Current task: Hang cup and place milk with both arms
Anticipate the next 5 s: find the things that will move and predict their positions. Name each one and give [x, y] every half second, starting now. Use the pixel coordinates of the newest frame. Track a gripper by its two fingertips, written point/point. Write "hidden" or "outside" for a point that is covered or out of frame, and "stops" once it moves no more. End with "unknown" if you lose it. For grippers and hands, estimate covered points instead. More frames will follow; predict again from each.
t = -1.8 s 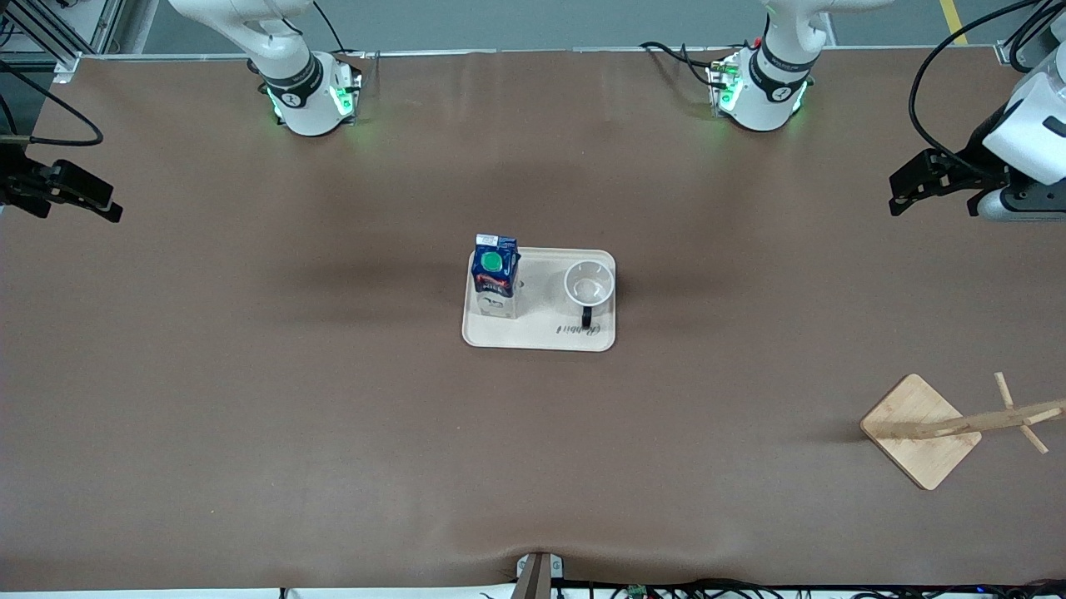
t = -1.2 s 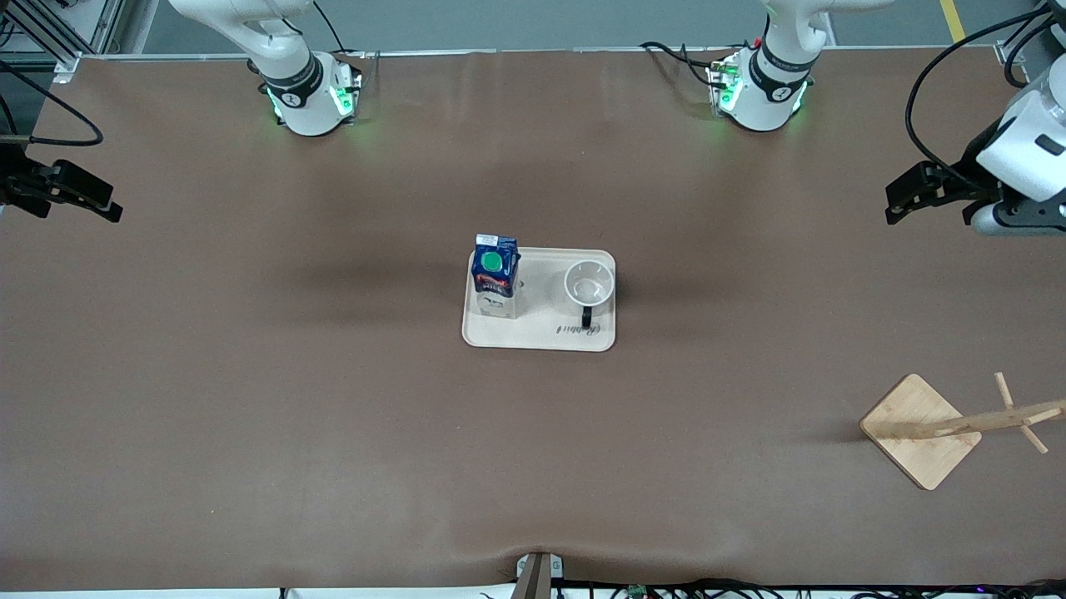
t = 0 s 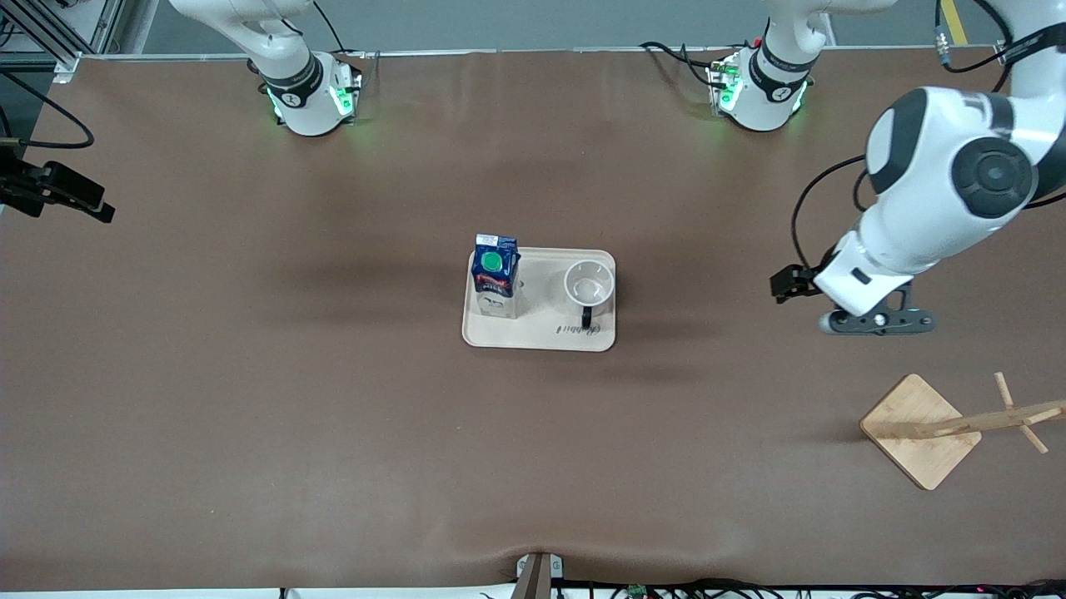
white smiley mug: [588, 288] [588, 288] [588, 288] [587, 289] [585, 294] [610, 317] [789, 337] [895, 356] [932, 369] [968, 382] [996, 389]
robot's left gripper: [781, 296]/[838, 297] [704, 319]/[754, 319] [618, 291]/[663, 291] [592, 283]/[626, 283] [603, 291]/[606, 291] [631, 309]/[634, 309] [815, 330]/[819, 330] [924, 348]/[928, 348] [981, 369]/[985, 368] [1002, 377]/[1006, 376] [1025, 379]/[1029, 378]

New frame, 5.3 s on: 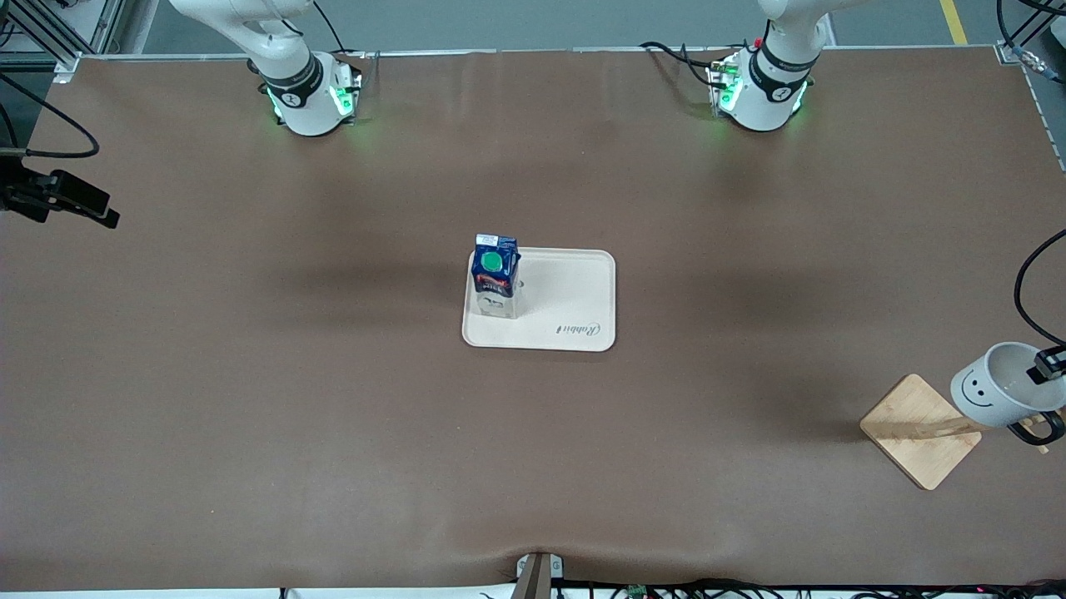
white smiley mug: [1006, 388] [997, 398] [999, 424] [999, 426] [996, 417] [996, 416] [996, 420] [999, 426] [996, 415] stops
robot's left gripper: [1035, 377]/[1038, 376] [1015, 382]/[1038, 375] [1010, 386]/outside [985, 352]/[1045, 341] [956, 319]/[1018, 312] [910, 282]/[974, 278] [904, 254]/[972, 251] [908, 251]/[977, 248] [902, 249]/[971, 247] [912, 248]/[982, 245] [914, 245]/[984, 243]
robot's right gripper: [49, 216]/[114, 222] [56, 221]/[121, 226] [76, 227]/[140, 231] [124, 231]/[186, 233] [205, 218]/[260, 227] [301, 235]/[355, 246] [353, 225]/[408, 235] [374, 232]/[427, 244] [406, 232]/[460, 241] [429, 237]/[481, 249] [445, 237]/[497, 248]

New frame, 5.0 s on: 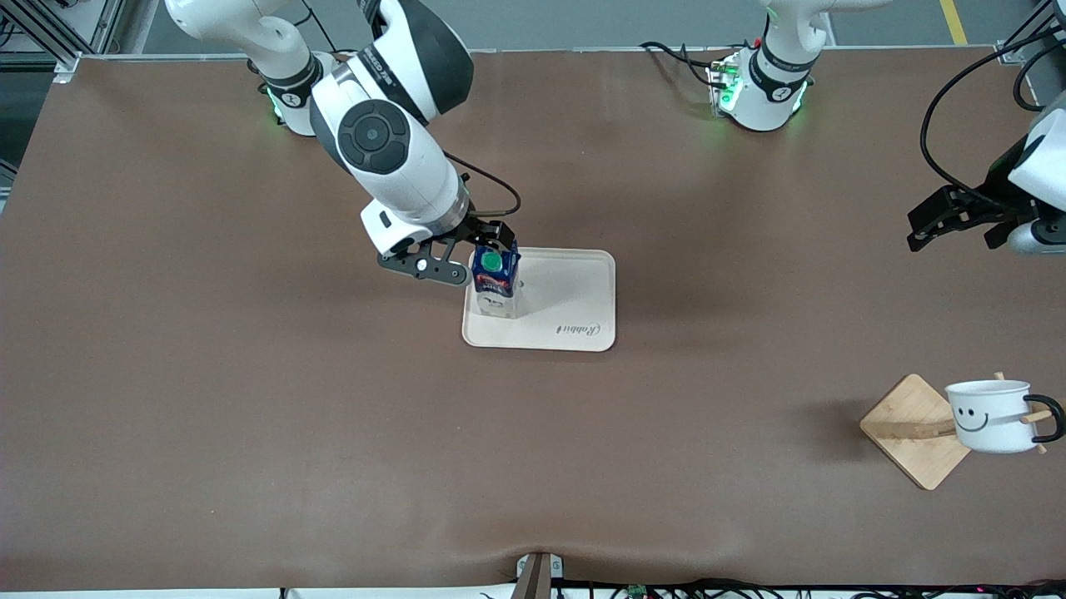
blue and white milk carton: [495, 276] [495, 276] [495, 276] [495, 276] [495, 276] [475, 276] [391, 281] [332, 283] [273, 285] [225, 286] [225, 285]
robot's right gripper: [447, 237]/[498, 248] [469, 254]/[518, 264] [462, 260]/[510, 271] [469, 255]/[517, 264] [478, 258]/[516, 264] [474, 249]/[509, 256] [371, 261]/[405, 274] [227, 278]/[260, 287] [194, 276]/[225, 281] [187, 275]/[217, 279] [180, 273]/[223, 277]

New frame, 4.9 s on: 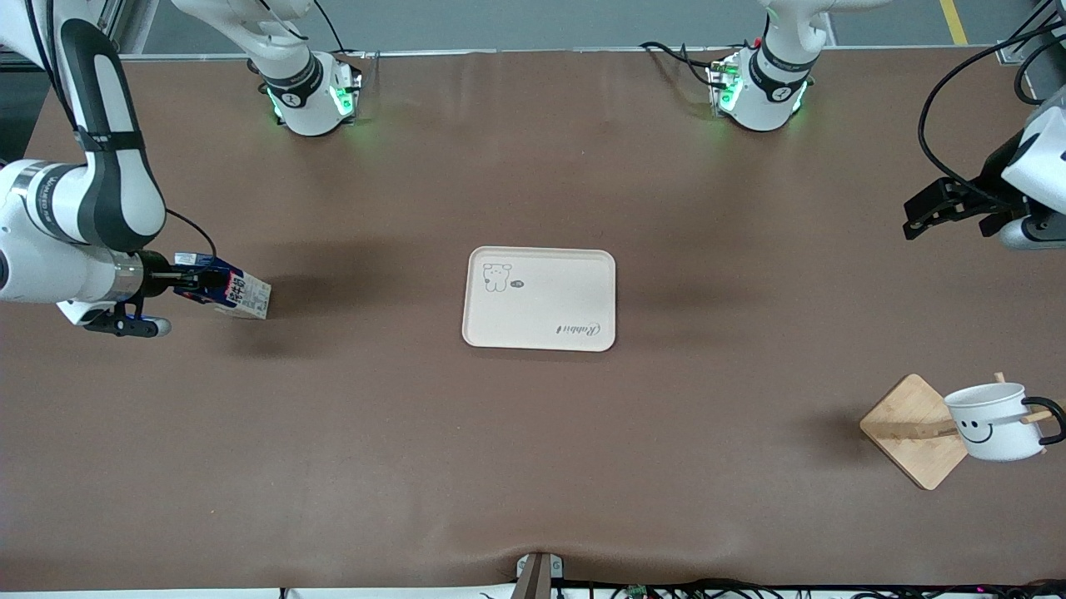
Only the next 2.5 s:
robot's left gripper: [909, 233]/[979, 230] [904, 221]/[975, 219] [906, 208]/[977, 207] stops
robot's right gripper: [183, 274]/[221, 278] [180, 273]/[224, 277] [180, 273]/[225, 277] [172, 281]/[217, 284] [103, 318]/[159, 319] [59, 234]/[126, 230]

